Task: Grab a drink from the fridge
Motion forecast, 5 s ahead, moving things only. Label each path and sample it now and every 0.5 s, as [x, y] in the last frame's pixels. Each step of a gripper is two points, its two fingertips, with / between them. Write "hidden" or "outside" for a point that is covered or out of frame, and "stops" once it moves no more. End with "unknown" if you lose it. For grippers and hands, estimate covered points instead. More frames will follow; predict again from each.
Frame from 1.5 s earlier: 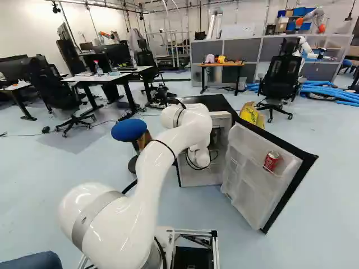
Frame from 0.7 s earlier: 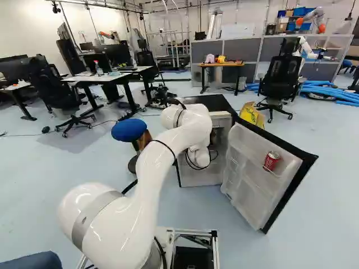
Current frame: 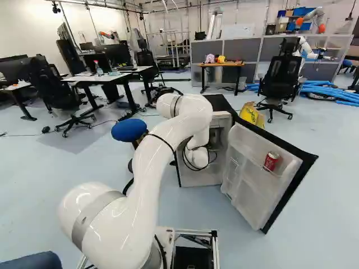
red soda can: hidden hidden hidden hidden [195, 141] [193, 142] [191, 141] [190, 139] [190, 138] [190, 137] [190, 134]
robot gripper: [197, 140]/[205, 139] [196, 140]/[204, 139] [194, 140]/[203, 139] [193, 141]/[202, 140] [191, 142]/[200, 141] [188, 142]/[198, 142] [186, 142]/[197, 141] [185, 140]/[196, 139] [185, 138]/[196, 138] [185, 138]/[196, 137] [185, 134]/[196, 134]

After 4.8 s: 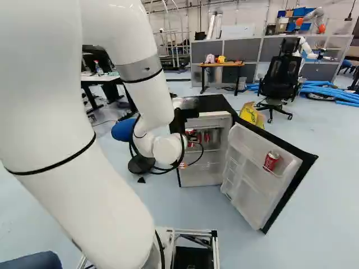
red soda can: [190, 137] [190, 129] [190, 121] [190, 112] [190, 108] [190, 105] [191, 102] [192, 100] stops
robot gripper: [185, 137]/[196, 137] [185, 130]/[196, 129] [185, 122]/[196, 121] [185, 113]/[196, 112] [185, 109]/[196, 108] [185, 105]/[196, 105] [186, 102]/[196, 102] [188, 101]/[197, 100] stops

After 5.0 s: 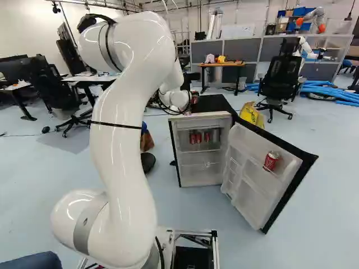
robot gripper: [190, 99]/[199, 98] [189, 99]/[199, 98] [188, 99]/[200, 98] [187, 99]/[201, 97] [184, 99]/[203, 97] [182, 98]/[205, 97] [183, 97]/[207, 96] [185, 96]/[211, 95] [187, 95]/[215, 94] [196, 94]/[224, 97] [207, 95]/[234, 102]

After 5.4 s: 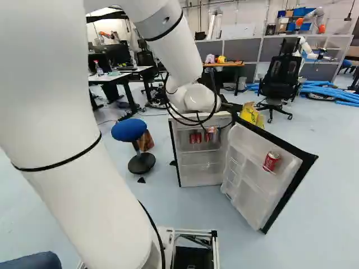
robot gripper: [217, 100]/[243, 109] [229, 106]/[254, 120] [237, 110]/[264, 126] [243, 111]/[271, 126] [248, 111]/[276, 124] [252, 112]/[282, 123] [254, 114]/[283, 126] [255, 117]/[284, 130] [257, 118]/[287, 130] [260, 121]/[288, 133] [261, 124]/[287, 136]

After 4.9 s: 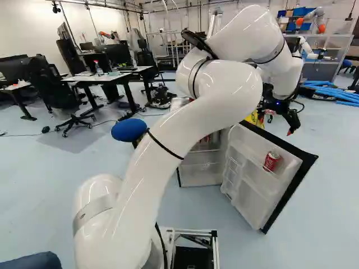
mini fridge door: [263, 173] [263, 173] [263, 173] [263, 173] [263, 173] [260, 174] [253, 177] [247, 179] [236, 179] [225, 176] [217, 171]
red soda can: [271, 161] [271, 161] [271, 161] [271, 161] [271, 161] [267, 162] [256, 165] [248, 165] [234, 165] [221, 162] [211, 159]
robot gripper: [261, 123]/[287, 136] [262, 126]/[287, 138] [262, 127]/[288, 139] [261, 128]/[287, 142] [260, 130]/[286, 144] [258, 132]/[285, 147] [255, 134]/[282, 150] [252, 137]/[278, 153] [247, 141]/[273, 156] [241, 142]/[265, 157] [234, 143]/[259, 157]

